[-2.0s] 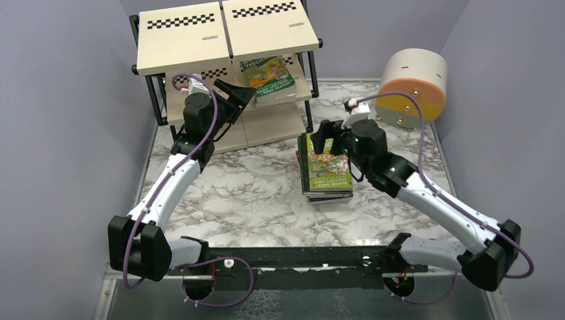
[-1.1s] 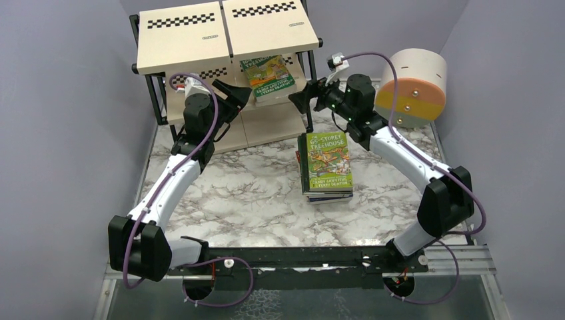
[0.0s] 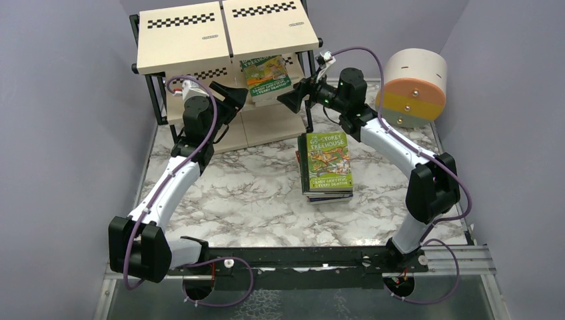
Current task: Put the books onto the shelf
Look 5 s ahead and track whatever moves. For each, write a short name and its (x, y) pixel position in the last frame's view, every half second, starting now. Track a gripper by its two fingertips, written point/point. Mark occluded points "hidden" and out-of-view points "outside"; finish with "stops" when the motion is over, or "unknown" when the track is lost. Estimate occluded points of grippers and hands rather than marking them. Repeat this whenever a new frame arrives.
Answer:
robot's left gripper: (235, 102)/(245, 90) (233, 101)/(242, 89) (237, 98)/(245, 87) (239, 84)/(244, 79) (241, 84)/(244, 81) (240, 78)/(244, 74) (240, 75)/(244, 72) stops

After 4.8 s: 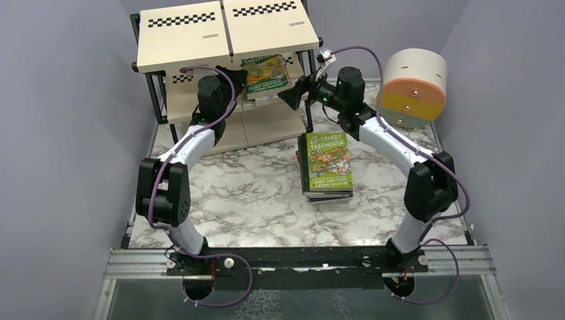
lime green 65-Storey Treehouse book: (329, 162) (329, 162) (329, 162) (329, 162) (329, 162) (329, 162) (329, 162) (329, 162) (324, 160) (321, 159) (317, 157)
robot's left gripper: (243, 74)/(245, 71) (244, 74)/(247, 72) (247, 75)/(249, 72) (248, 75)/(250, 72) (240, 83)/(245, 77) (231, 102)/(240, 94) (304, 161)/(316, 159) (307, 168)/(319, 166) (298, 172)/(313, 169) (296, 178)/(310, 173) (301, 174)/(313, 170)
robot's right gripper: (278, 94)/(294, 84) (286, 87)/(304, 78) (289, 87)/(306, 78) (289, 88)/(307, 79) (295, 90)/(313, 82) (325, 113)/(347, 112) (335, 159)/(357, 161) (333, 169)/(352, 170) (327, 171)/(344, 170) (324, 171)/(340, 170) (320, 171)/(335, 169)

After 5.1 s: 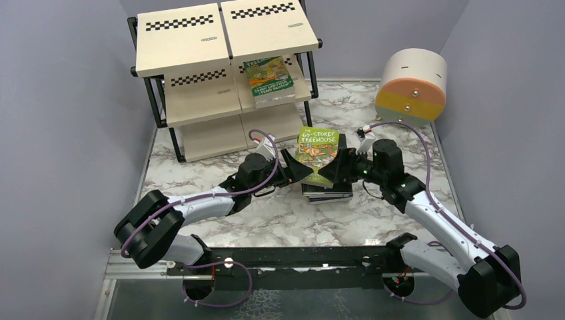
lime green 65-Storey Treehouse book: (316, 156) (315, 154) (301, 161) (262, 153) (223, 127) (211, 114) (211, 118) (212, 122) (233, 125) (231, 113) (220, 101)
robot's left gripper: (301, 175)/(312, 171) (303, 173)/(306, 172) (288, 180)/(291, 179) (255, 179)/(258, 177) (221, 152)/(225, 149) (214, 142)/(218, 138) (222, 157)/(226, 154) (219, 149)/(222, 146) (236, 149)/(240, 146) (237, 139)/(240, 136) (223, 127)/(225, 124)
robot's right gripper: (319, 171)/(334, 169) (318, 171)/(332, 169) (331, 158)/(348, 155) (335, 155)/(354, 152) (335, 156)/(354, 153) (333, 157)/(351, 154) (331, 162)/(348, 157) (330, 164)/(347, 159) (329, 166)/(346, 161) stops

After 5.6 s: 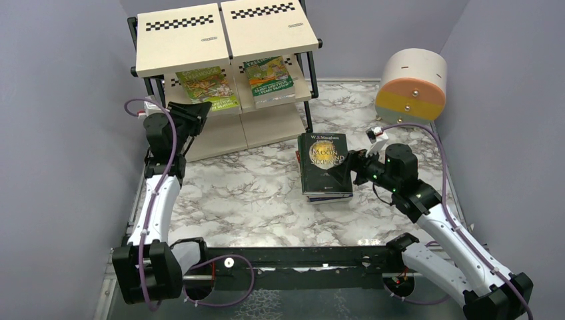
robot's left gripper: (209, 107)/(210, 103) (200, 104)/(200, 99) (199, 99)/(199, 94) (200, 100)/(200, 94) (199, 102)/(198, 90) (195, 107)/(193, 94) (196, 120)/(194, 107) (199, 128)/(198, 116) (200, 129)/(198, 117) (199, 126)/(197, 114) (197, 121)/(195, 109)

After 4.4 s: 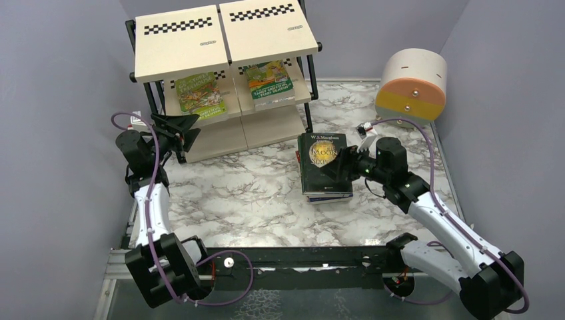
black Moon and Sixpence book: (326, 164) (326, 164) (326, 164) (326, 164) (326, 164) (326, 164) (326, 164) (324, 163) (321, 161) (317, 159) (313, 158)
robot's left gripper: (199, 127)/(198, 115) (197, 122)/(195, 110) (196, 120)/(195, 108) (195, 119)/(193, 107) (194, 117)/(192, 105) (236, 135)/(239, 126) (279, 164)/(287, 156) (286, 166)/(294, 159) (291, 170)/(300, 164) (296, 176)/(305, 170) (298, 179)/(307, 173)
robot's right gripper: (321, 168)/(336, 164) (318, 168)/(336, 163) (322, 167)/(339, 160) (321, 166)/(339, 158) (322, 165)/(340, 158) (330, 160)/(352, 161) (333, 163)/(356, 166) (327, 166)/(349, 168) (323, 164)/(343, 164) (320, 162)/(339, 163) (317, 163)/(335, 163)

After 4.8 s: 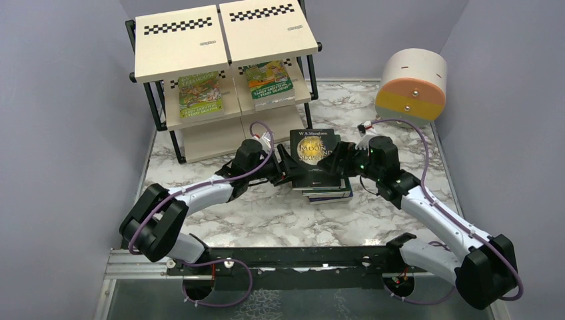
black Moon and Sixpence book: (314, 158) (312, 157) (310, 156) (301, 155) (292, 156) (279, 140) (271, 130) (250, 123) (224, 116) (197, 109) (203, 104)
robot's left gripper: (298, 178)/(307, 171) (299, 183)/(306, 177) (303, 180)/(306, 177) (297, 181)/(299, 180) (287, 181)/(288, 180) (276, 170)/(277, 169) (274, 160)/(275, 158) (256, 142)/(258, 140) (219, 133)/(220, 130) (214, 131)/(216, 128) (225, 125)/(226, 122)
robot's right gripper: (318, 163)/(337, 163) (314, 164)/(332, 163) (315, 164)/(333, 163) (326, 158)/(346, 157) (337, 155)/(360, 154) (342, 159)/(364, 157) (343, 160)/(365, 157) (342, 161)/(364, 158) (339, 163)/(360, 160) stops

